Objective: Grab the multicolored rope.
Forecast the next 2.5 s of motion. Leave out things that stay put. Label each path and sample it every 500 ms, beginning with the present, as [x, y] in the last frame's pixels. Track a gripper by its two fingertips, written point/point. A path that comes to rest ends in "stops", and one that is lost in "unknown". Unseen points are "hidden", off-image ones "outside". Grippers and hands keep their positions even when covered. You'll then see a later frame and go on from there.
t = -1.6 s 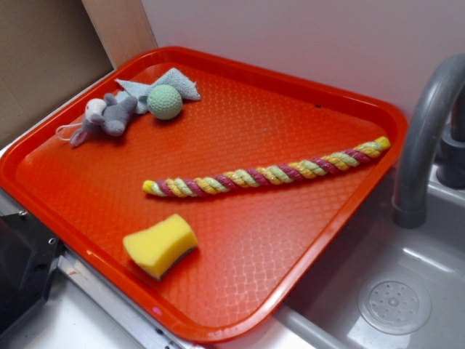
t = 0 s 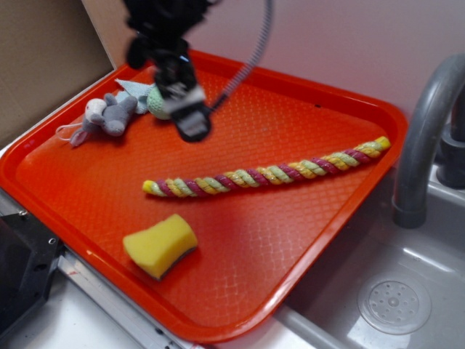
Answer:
multicolored twisted rope: [267, 174] [267, 174] [267, 174] [235, 152] [180, 114] [137, 84]
robot's right gripper: [198, 79]/[213, 117] [243, 128]/[257, 169] [252, 160]/[264, 201] [259, 173]/[267, 195] [228, 150]/[236, 166] [107, 40]/[121, 48]

